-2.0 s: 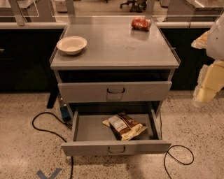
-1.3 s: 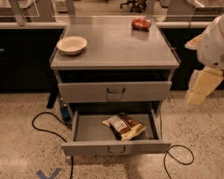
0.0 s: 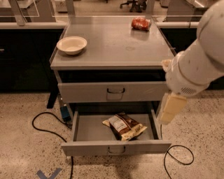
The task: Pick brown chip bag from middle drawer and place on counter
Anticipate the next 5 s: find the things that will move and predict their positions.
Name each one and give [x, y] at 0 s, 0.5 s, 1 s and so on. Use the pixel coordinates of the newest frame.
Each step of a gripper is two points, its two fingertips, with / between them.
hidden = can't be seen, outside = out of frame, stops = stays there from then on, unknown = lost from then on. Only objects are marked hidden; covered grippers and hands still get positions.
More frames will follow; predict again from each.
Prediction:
robot gripper: [162, 63]/[162, 123] [144, 97]/[144, 152] [129, 130]/[130, 178] [125, 136]/[123, 178] [124, 129]/[122, 169] [125, 120]/[123, 158] [124, 121]/[122, 158] [122, 115]/[121, 149] [122, 112]/[121, 145] [123, 112]/[121, 143] [124, 111]/[122, 141]

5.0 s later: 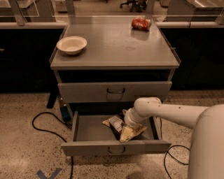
brown chip bag: [125, 127] [125, 127] [125, 127] [124, 127] [124, 128] [124, 129] [125, 129] [124, 129] [127, 128] [129, 124] [129, 117]
robot gripper: [124, 111]/[122, 141] [123, 112]/[122, 142] [123, 114]/[122, 143] [121, 119]/[122, 143] [120, 122]/[122, 142] [120, 125]/[122, 140] [120, 124]/[121, 134] [119, 124]/[122, 130] [121, 123]/[124, 128] [123, 119]/[126, 124] [124, 110]/[127, 116]

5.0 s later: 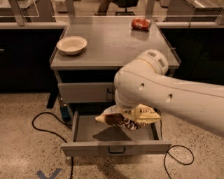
brown chip bag: [129, 117] [134, 99] [138, 91] [150, 59] [146, 39] [139, 24] [130, 17] [135, 29] [135, 39] stops
robot gripper: [124, 110]/[127, 116] [129, 92]/[131, 97] [133, 82]/[134, 87] [142, 50]/[143, 55] [138, 25]/[138, 30] [132, 7]/[131, 12] [127, 0]/[126, 5] [133, 14]/[131, 18] [135, 31]/[133, 35] [134, 32]/[132, 37] [134, 34]/[132, 38]

